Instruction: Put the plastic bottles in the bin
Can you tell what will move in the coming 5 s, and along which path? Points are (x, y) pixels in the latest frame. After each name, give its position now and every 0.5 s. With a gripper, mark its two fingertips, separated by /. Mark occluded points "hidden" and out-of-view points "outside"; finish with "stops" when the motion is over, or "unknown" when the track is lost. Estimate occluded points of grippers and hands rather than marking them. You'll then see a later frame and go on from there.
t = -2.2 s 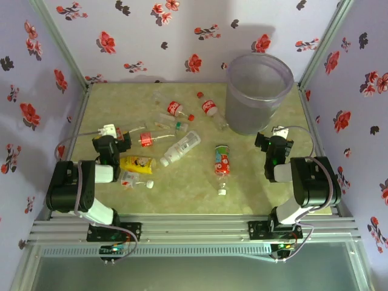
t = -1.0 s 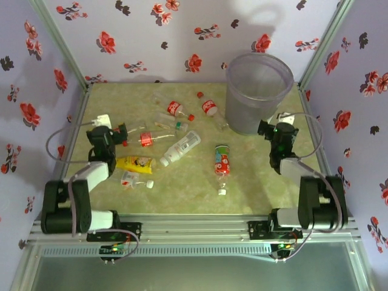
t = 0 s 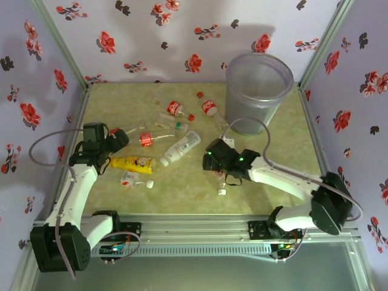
bottle with colorful red and green label: (222, 168) (221, 168) (221, 168) (222, 165) (233, 110) (262, 69) (270, 66) (263, 79) (258, 94) (252, 109) (252, 109)
robot's left gripper: (104, 148)/(122, 137) (108, 148)/(125, 136) (110, 148)/(126, 136) (111, 147)/(127, 135) (113, 148)/(130, 136) (114, 148)/(132, 137) (110, 159)/(129, 149) (113, 171)/(131, 161) (118, 184)/(133, 170) (122, 185)/(134, 171) (124, 180)/(134, 167)
robot's right gripper: (209, 161)/(228, 162) (210, 166)/(228, 168) (213, 168)/(226, 169) (215, 166)/(227, 167) (219, 113)/(231, 112) (264, 63)/(277, 66) (264, 68)/(275, 71) (256, 81)/(266, 84) (250, 82)/(269, 86) (255, 68)/(276, 73) (239, 95)/(261, 97)

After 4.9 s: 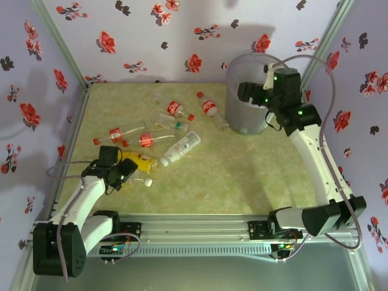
clear bottle with white cap: (124, 176) (123, 173) (126, 160) (139, 135) (156, 115) (158, 115) (168, 112) (205, 71) (268, 59) (264, 72) (250, 96)
yellow bottle: (135, 161) (137, 158) (135, 162) (128, 172) (119, 183) (117, 183) (124, 178) (129, 169) stops
robot's left gripper: (123, 181)/(133, 168) (125, 176)/(133, 166) (121, 165)/(128, 156) (151, 133)/(158, 126) (162, 124)/(167, 117) (163, 124)/(168, 116) (158, 129)/(169, 115) (123, 140)/(138, 125) (116, 167)/(131, 150) (119, 168)/(132, 152) (121, 171)/(132, 154)
robot's right gripper: (243, 87)/(265, 89) (225, 121)/(245, 120) (204, 133)/(222, 130) (176, 143)/(191, 140) (171, 133)/(182, 134) (173, 132)/(179, 133) (178, 129)/(183, 130) (207, 96)/(213, 96) (266, 83)/(273, 84) (264, 90)/(271, 91) (259, 90)/(273, 91)

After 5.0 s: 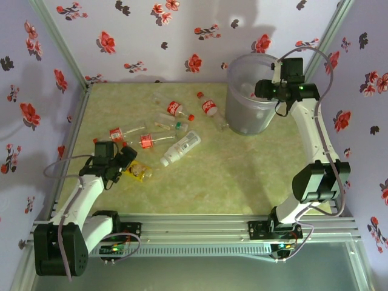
yellow bottle: (132, 167) (132, 167) (131, 169) (133, 156) (156, 133) (173, 121) (183, 117) (194, 108) (226, 86) (261, 63) (255, 75)
robot's left gripper: (121, 171)/(132, 154) (122, 171)/(132, 156) (124, 172)/(132, 161) (126, 161)/(132, 151) (152, 134)/(159, 126) (171, 127)/(178, 120) (176, 127)/(182, 120) (166, 122)/(176, 109) (155, 137)/(167, 125) (155, 145)/(168, 133) (155, 147)/(168, 136)
robot's right gripper: (259, 90)/(273, 91) (259, 86)/(274, 88) (245, 95)/(262, 96) (204, 129)/(220, 127) (179, 141)/(196, 139) (177, 141)/(192, 141) (180, 138)/(190, 139) (191, 133)/(202, 133) (237, 89)/(253, 88) (256, 83)/(271, 83) (250, 89)/(268, 89)

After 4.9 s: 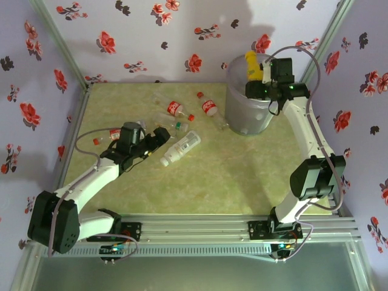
yellow bottle: (255, 73) (255, 82) (255, 92) (252, 95) stops
white bottle: (181, 148) (181, 148) (181, 148) (182, 148) (184, 148) (187, 145) (190, 137) (193, 133) (194, 133) (195, 134) (197, 125)
robot's left gripper: (155, 146)/(168, 135) (154, 148)/(168, 137) (157, 141)/(175, 136) (168, 147)/(185, 150) (172, 151)/(187, 156) (174, 154)/(186, 158) (177, 146)/(189, 149) (182, 141)/(193, 143) (184, 144)/(195, 146) (184, 143)/(196, 145) (178, 142)/(196, 145)
robot's right gripper: (250, 90)/(267, 89) (252, 84)/(269, 83) (253, 84)/(271, 85) (251, 108)/(270, 112) (231, 132)/(248, 136) (224, 136)/(239, 143) (214, 137)/(229, 144) (198, 136)/(213, 142) (191, 130)/(204, 136) (192, 128)/(200, 132) (194, 122)/(203, 125)

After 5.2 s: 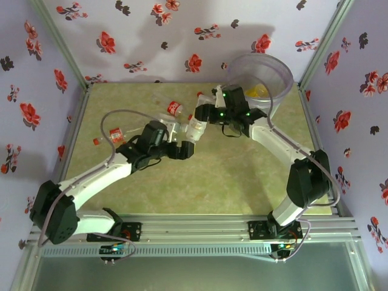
white bottle: (199, 119) (226, 92) (264, 69) (264, 73) (256, 83) (250, 90) (245, 93) hidden hidden hidden hidden
robot's left gripper: (174, 143)/(192, 146) (169, 147)/(187, 147) (168, 150)/(186, 149) (167, 150)/(185, 149) (166, 149)/(185, 148) (166, 150)/(184, 149) (165, 150)/(183, 148) (166, 150)/(184, 149) (164, 148)/(182, 146) (151, 147)/(169, 142) (128, 154)/(145, 142)
robot's right gripper: (196, 114)/(206, 116) (222, 87)/(234, 86) (262, 62)/(274, 66) (263, 67)/(273, 72) (249, 82)/(259, 86) (240, 90)/(252, 91) (233, 95)/(251, 96) (240, 78)/(260, 79) (248, 84)/(261, 85) (247, 100)/(260, 101) (251, 79)/(271, 82)

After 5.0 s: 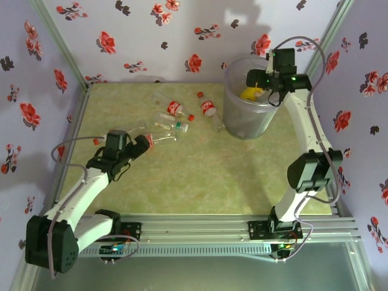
clear cola bottle with red label: (121, 133) (121, 133) (121, 133) (122, 133) (122, 133) (122, 131) (121, 130) (116, 125) (113, 113) (134, 108) (163, 118)
clear cola bottle with red label: (152, 140) (152, 140) (152, 140) (152, 142) (152, 144) (154, 151) (155, 153) (154, 151) (153, 148) stops
robot's left gripper: (128, 155)/(144, 142) (108, 137)/(128, 129) (115, 119)/(136, 124) (117, 120)/(136, 127) (120, 125)/(138, 132) (119, 124)/(134, 129) (117, 123)/(133, 127) (119, 127)/(131, 129) (98, 103)/(110, 102) (136, 108)/(142, 103) (167, 112)/(171, 107)
robot's right gripper: (251, 79)/(271, 81) (247, 94)/(267, 97) (240, 110)/(260, 113) (236, 115)/(253, 115) (223, 125)/(237, 123) (221, 125)/(236, 125) (221, 125)/(237, 125) (222, 125)/(238, 125) (220, 125)/(235, 126) (185, 129)/(198, 127) (172, 129)/(183, 129)

